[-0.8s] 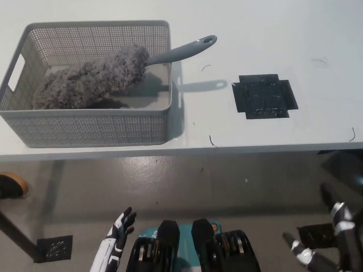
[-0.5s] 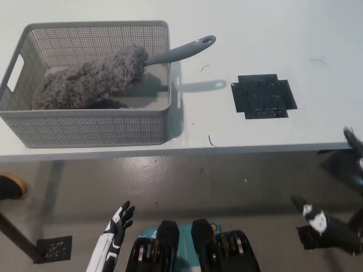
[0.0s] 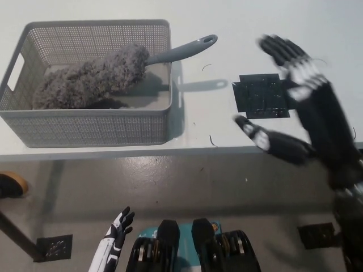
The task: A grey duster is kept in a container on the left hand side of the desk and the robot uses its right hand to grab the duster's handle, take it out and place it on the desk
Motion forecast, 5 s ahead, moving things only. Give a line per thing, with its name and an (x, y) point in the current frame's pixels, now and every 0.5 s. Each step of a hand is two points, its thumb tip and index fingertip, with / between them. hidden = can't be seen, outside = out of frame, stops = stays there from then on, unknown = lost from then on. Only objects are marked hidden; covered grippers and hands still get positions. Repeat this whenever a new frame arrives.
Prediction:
grey fluffy duster: (111, 73) (111, 71) (110, 68) (109, 65) stops
left robot hand: (132, 228)/(129, 207) (133, 230)/(131, 209) (135, 231)/(134, 210) (139, 232)/(138, 211) (140, 236)/(141, 215) (143, 239)/(143, 218) (146, 243)/(146, 221) (151, 254)/(150, 233) (159, 251)/(158, 228) (170, 227)/(170, 201) (172, 226)/(174, 199)
right robot hand: (237, 118)/(260, 42) (209, 109)/(204, 52) (191, 83)/(170, 35) (189, 68)/(164, 10) (200, 82)/(175, 23) (214, 65)/(199, 14) (204, 48)/(190, 5) (200, 45)/(190, 19) (198, 43)/(190, 28) outside outside

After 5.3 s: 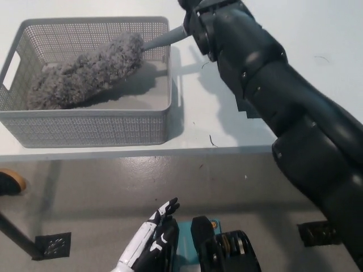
grey fluffy duster: (107, 65) (107, 65) (111, 22) (133, 15) (190, 37) (247, 62) (250, 69) stops
left robot hand: (174, 226)/(177, 198) (185, 235)/(189, 205) (185, 243)/(191, 215) (189, 250)/(190, 223) (183, 260)/(184, 230) (176, 271)/(178, 247) (169, 271)/(171, 252) (169, 271)/(171, 252) (168, 269)/(169, 246) (168, 251)/(166, 222) (166, 231)/(165, 197)
right robot hand: (188, 24)/(181, 2) (183, 62)/(168, 24) (206, 56)/(200, 44) (220, 56)/(217, 42) (292, 48)/(291, 31) (351, 53)/(345, 50) (313, 66)/(303, 68) (285, 120)/(307, 58) (297, 199)/(322, 145) (276, 270)/(301, 229) (270, 261)/(300, 207)

